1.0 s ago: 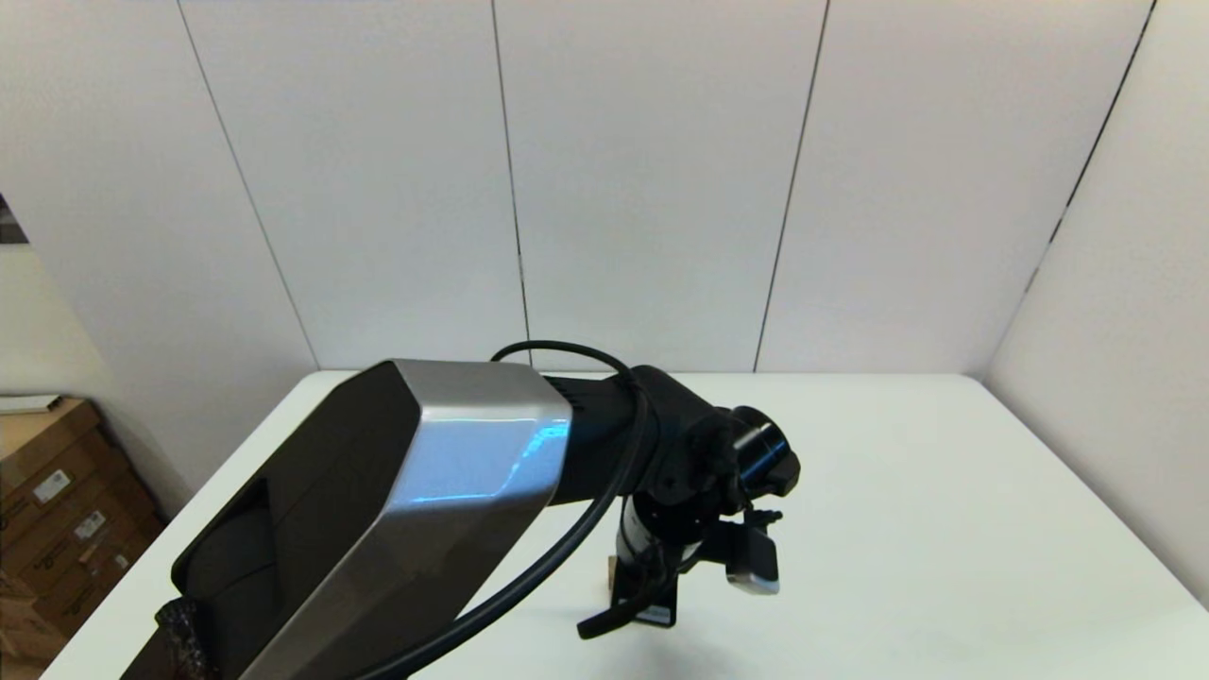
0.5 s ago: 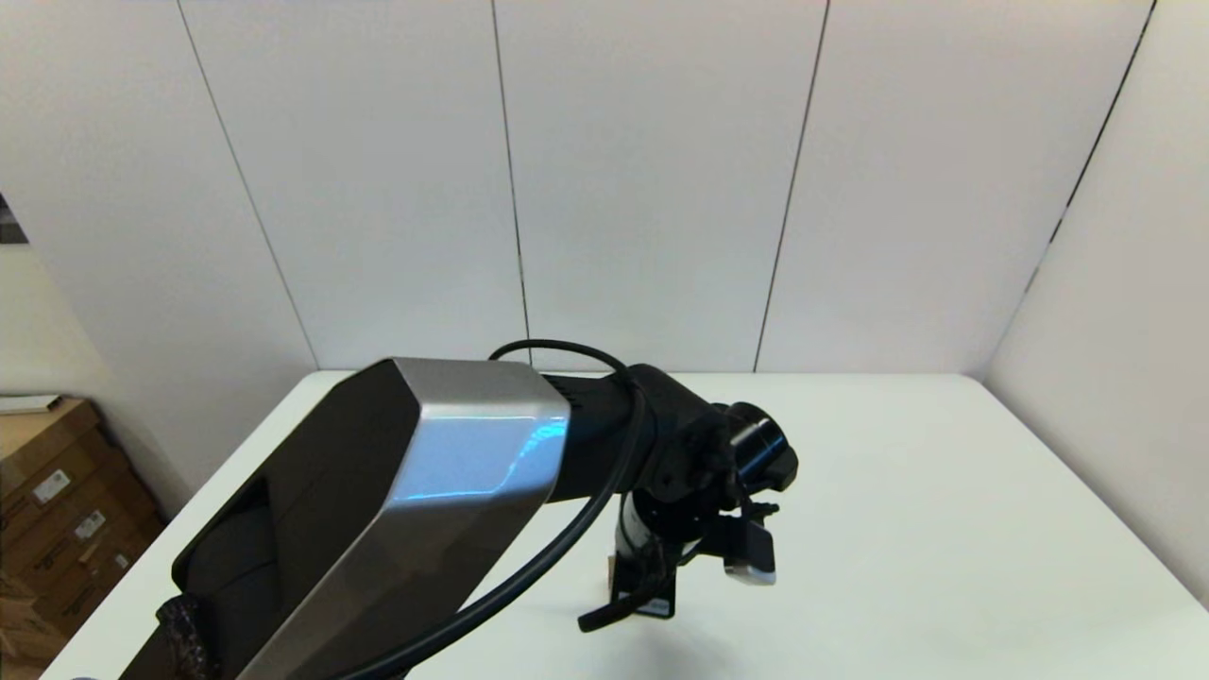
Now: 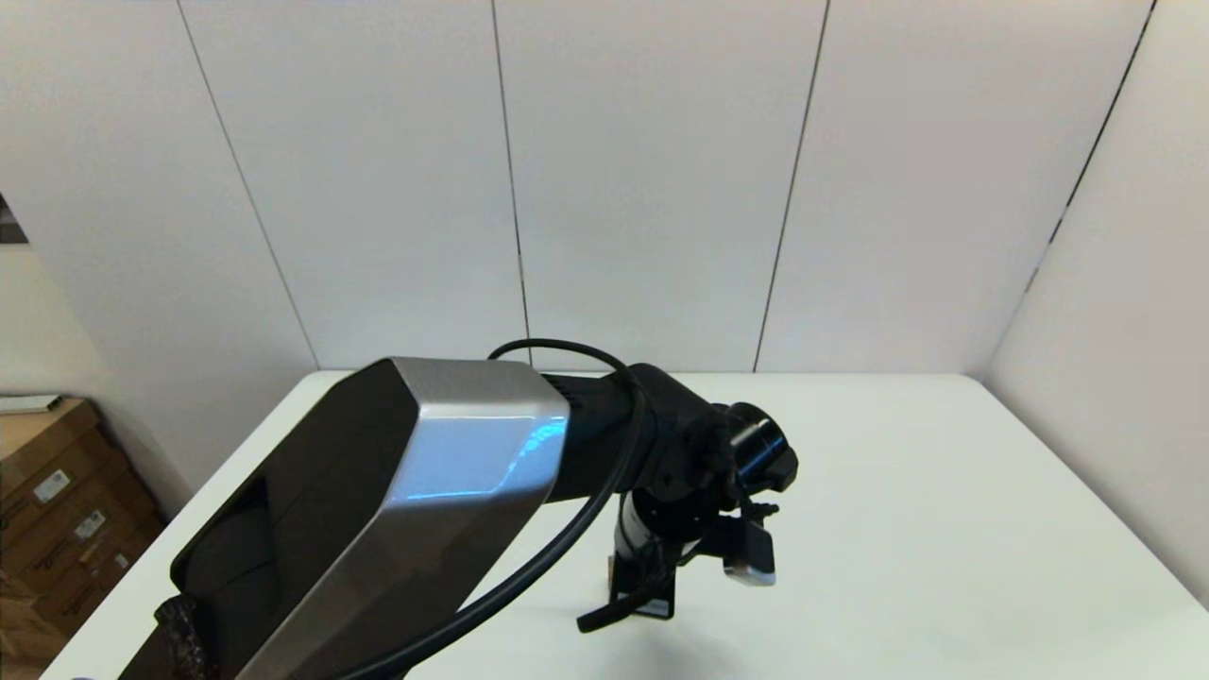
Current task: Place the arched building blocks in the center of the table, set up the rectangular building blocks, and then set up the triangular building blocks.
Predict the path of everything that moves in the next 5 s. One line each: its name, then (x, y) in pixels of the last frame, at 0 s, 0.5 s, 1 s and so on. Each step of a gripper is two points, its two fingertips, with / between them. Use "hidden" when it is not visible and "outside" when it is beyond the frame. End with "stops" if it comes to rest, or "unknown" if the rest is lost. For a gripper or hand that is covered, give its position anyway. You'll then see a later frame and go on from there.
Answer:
robot's left gripper: (633, 546)/(631, 566) (632, 549)/(630, 568) (632, 551)/(630, 570) (633, 549)/(631, 569) (632, 549)/(631, 569) (632, 549)/(631, 568) (633, 542)/(630, 575) (635, 519)/(633, 595) (597, 414)/(622, 500) (350, 235)/(419, 319) outside

